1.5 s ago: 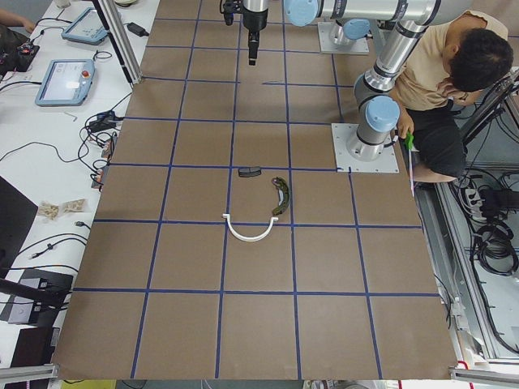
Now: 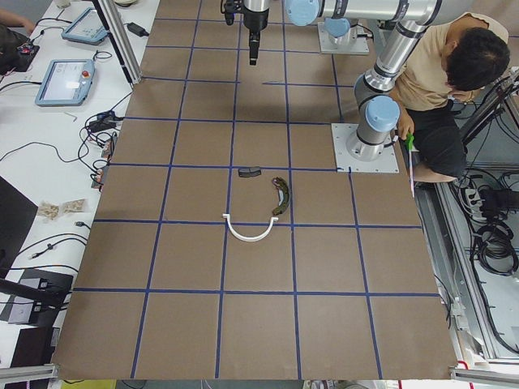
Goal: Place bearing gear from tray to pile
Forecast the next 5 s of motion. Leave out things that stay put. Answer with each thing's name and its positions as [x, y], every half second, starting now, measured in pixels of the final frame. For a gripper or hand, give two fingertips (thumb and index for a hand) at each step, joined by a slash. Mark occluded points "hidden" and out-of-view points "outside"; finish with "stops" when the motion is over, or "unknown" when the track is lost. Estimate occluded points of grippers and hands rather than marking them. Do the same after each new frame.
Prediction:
hand of person in tan shirt on the right: [454, 90]/[448, 93] [456, 91]/[451, 94] [458, 92]/[453, 95] [461, 92]/[456, 96] [455, 91]/[449, 93] [450, 89]/[442, 90] [449, 87]/[442, 86] [451, 86]/[444, 83] [459, 90]/[453, 90] [457, 90]/[451, 90] [452, 89]/[445, 86]
robot's right gripper: outside outside outside outside outside outside outside outside outside outside [246, 37]/[246, 35]

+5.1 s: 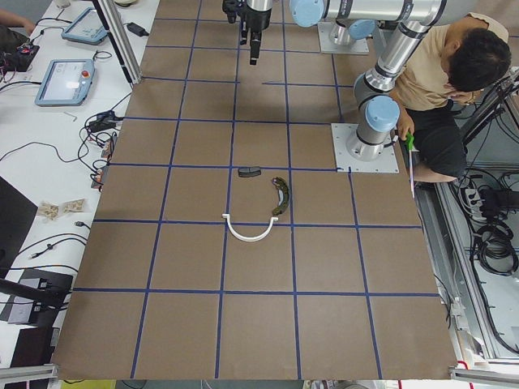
small black bearing gear: [242, 44] [242, 60] [242, 76] [242, 83] stops
robot's left gripper: [253, 65]/[254, 49] [252, 65]/[253, 49] [252, 65]/[253, 49] [250, 67]/[250, 50] [243, 67]/[244, 51] [243, 74]/[244, 60] [244, 81]/[244, 68] [244, 86]/[244, 73] [244, 87]/[244, 77] [244, 87]/[244, 80] [242, 85]/[242, 82]
robot's right gripper: [245, 44]/[245, 42] [246, 82]/[246, 80] [240, 69]/[241, 61] [240, 9]/outside outside outside outside outside outside outside [250, 3]/[251, 2]

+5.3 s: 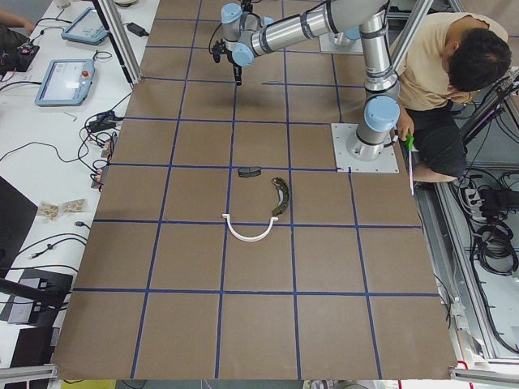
small black bearing gear: [239, 83] [237, 107] [235, 133] [237, 176] [237, 188] [237, 193] stops
hand of person at side desk: [28, 30]/[33, 32] [28, 30]/[33, 32] [28, 30]/[33, 32] [28, 30]/[33, 32] [28, 30]/[33, 32] [29, 29]/[34, 30] [31, 26]/[36, 26] [34, 23]/[39, 22] [45, 13]/[51, 10] [35, 23]/[40, 22] [29, 29]/[34, 30]
robot's left gripper: [239, 85]/[239, 82] [232, 99]/[233, 96] [236, 135]/[237, 131] [237, 176]/[238, 172] [237, 191]/[238, 186] [230, 184]/[235, 167] [223, 129]/[226, 114] [234, 90]/[232, 75] [249, 79]/[246, 66] [249, 83]/[247, 70] [250, 84]/[247, 71]
robot's right gripper: [247, 32]/[248, 31] [244, 61]/[246, 60] [245, 79]/[246, 78] [235, 69]/[240, 63] [228, 24]/[233, 14] outside outside outside stops

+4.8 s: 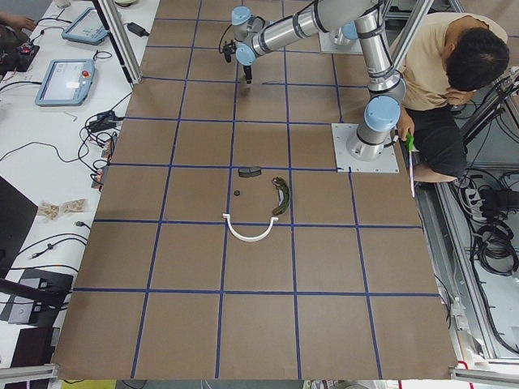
small black bearing gear: hidden hidden [246, 79] [243, 97] [239, 116] [236, 135] [241, 157] [245, 178] [248, 192] stops
hand of person in tan shirt on the left: [411, 134]/[404, 138] [411, 134]/[404, 138] [411, 134]/[404, 138] [411, 134]/[404, 138] [411, 134]/[404, 138] [411, 134]/[404, 138] [411, 133]/[404, 137] [412, 133]/[404, 137] [417, 127]/[410, 131] [432, 111]/[425, 117] [441, 106]/[433, 112]
hand of person in tan shirt on the right: [453, 92]/[447, 91] [453, 92]/[447, 91] [453, 92]/[448, 91] [453, 92]/[447, 92] [453, 92]/[447, 92] [452, 93]/[446, 94] [441, 105]/[436, 107] [429, 117]/[425, 121] [421, 123]/[419, 128] [424, 119]/[421, 124] [429, 115]/[425, 119]
robot's left gripper: [249, 84]/[246, 71] [250, 83]/[248, 73] [247, 79]/[246, 75] [243, 77]/[243, 74] [234, 95]/[234, 92] [237, 139]/[238, 135] [246, 177]/[247, 172] [250, 187]/[252, 180] [242, 177]/[247, 158] [239, 132]/[242, 114] [243, 78]/[245, 62]

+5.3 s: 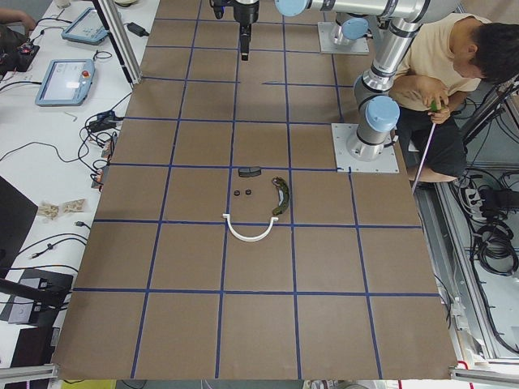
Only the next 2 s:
hand of person in tan shirt on the left: [447, 103]/[439, 109] [443, 95]/[437, 108] [439, 88]/[436, 107] stops

